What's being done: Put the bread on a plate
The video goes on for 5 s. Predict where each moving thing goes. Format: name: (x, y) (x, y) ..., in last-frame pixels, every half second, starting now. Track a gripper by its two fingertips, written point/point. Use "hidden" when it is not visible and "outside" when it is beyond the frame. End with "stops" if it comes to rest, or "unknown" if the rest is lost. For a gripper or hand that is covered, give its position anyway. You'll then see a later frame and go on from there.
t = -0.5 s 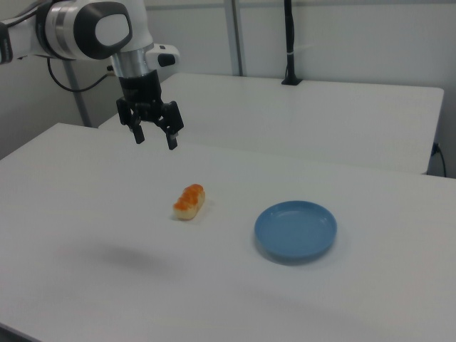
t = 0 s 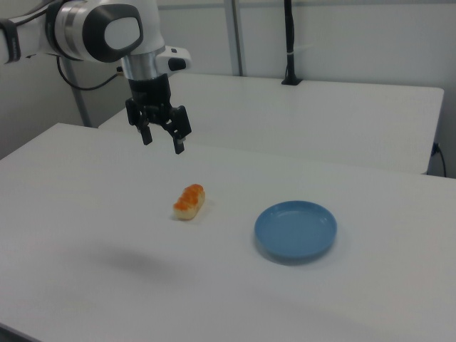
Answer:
orange-topped bread roll: (190, 202) (190, 202) (190, 202) (190, 202) (190, 202) (194, 199) (193, 199) (193, 199) (193, 199) (200, 199) (217, 197)
gripper: (180, 152)/(151, 144) (183, 152)/(154, 144) (187, 155)/(159, 148) (197, 178)/(170, 169) (191, 193)/(167, 184) (200, 193)/(179, 184) (204, 191)/(183, 184) (206, 188)/(181, 183) (205, 199)/(181, 194) (197, 202)/(188, 200) (224, 193)/(214, 191)

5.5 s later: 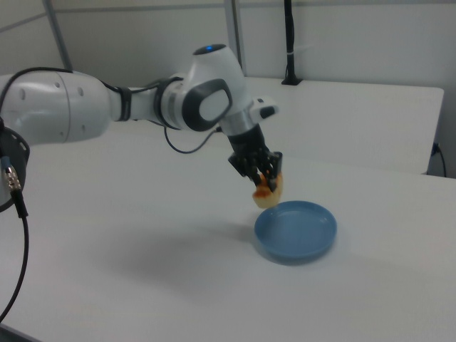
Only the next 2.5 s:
orange-topped bread roll: (268, 189) (279, 202) (290, 214) (300, 227) stops
gripper: (274, 189)/(262, 189) (308, 213)/(294, 211) (309, 217)/(281, 214) (283, 183)/(252, 178) (200, 147)/(169, 139) (181, 140)/(150, 131)

